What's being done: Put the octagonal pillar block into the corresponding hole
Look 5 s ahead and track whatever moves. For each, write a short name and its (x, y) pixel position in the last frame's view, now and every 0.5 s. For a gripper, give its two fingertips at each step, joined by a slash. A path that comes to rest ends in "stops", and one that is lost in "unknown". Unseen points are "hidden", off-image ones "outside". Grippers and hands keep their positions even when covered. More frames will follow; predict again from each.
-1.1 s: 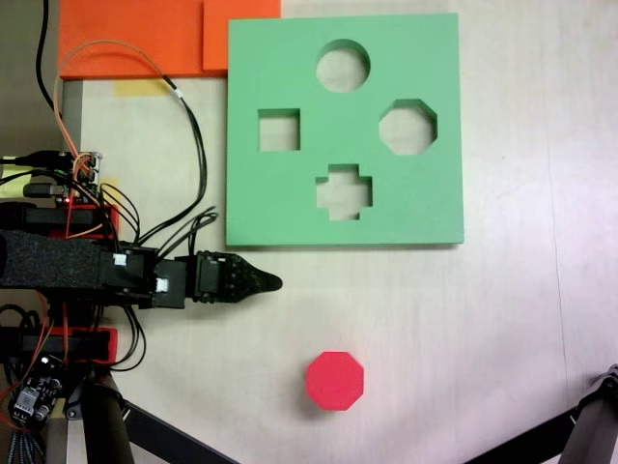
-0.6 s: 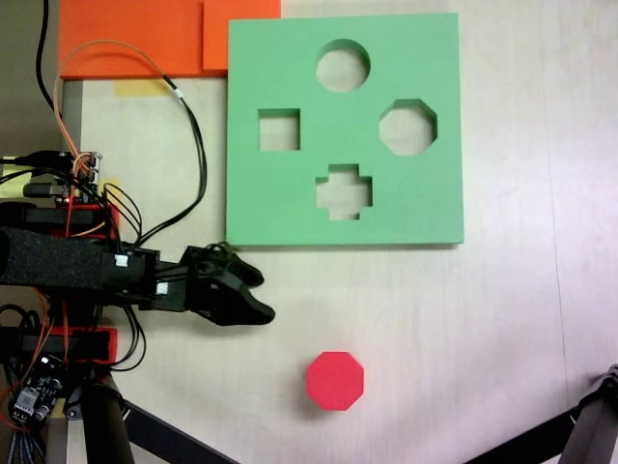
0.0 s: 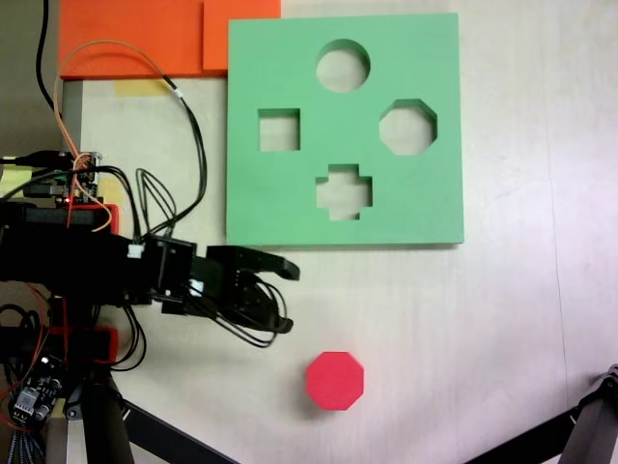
red octagonal pillar block: (334, 380) (334, 380) (334, 380) (334, 379) (335, 377) (335, 364) (323, 316) (356, 236) (392, 161) (413, 125) (413, 112)
gripper: (294, 322)/(298, 290) (284, 399)/(289, 334) (317, 410)/(316, 347) (335, 417)/(335, 354) (334, 419)/(343, 357) (332, 407)/(346, 353) (330, 354)/(334, 300) (369, 256)/(358, 201) (426, 181)/(405, 131) (442, 130)/(413, 88) (441, 121)/(411, 80)

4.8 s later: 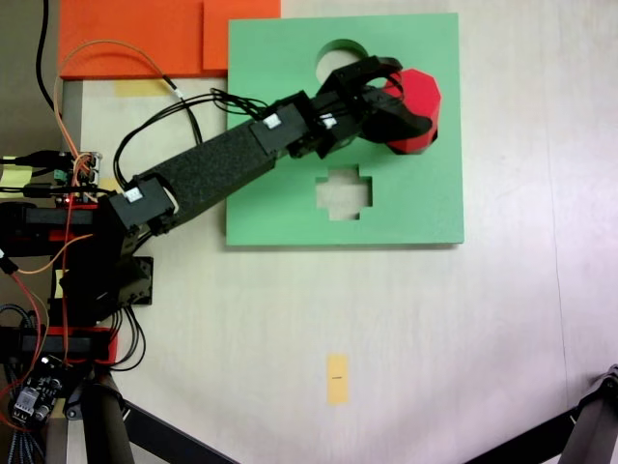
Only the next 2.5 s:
gripper: (441, 119)/(411, 78) (440, 125)/(415, 80) (427, 152)/(400, 100) (343, 183)/(322, 186) (297, 277)/(270, 279) (284, 272)/(263, 276)

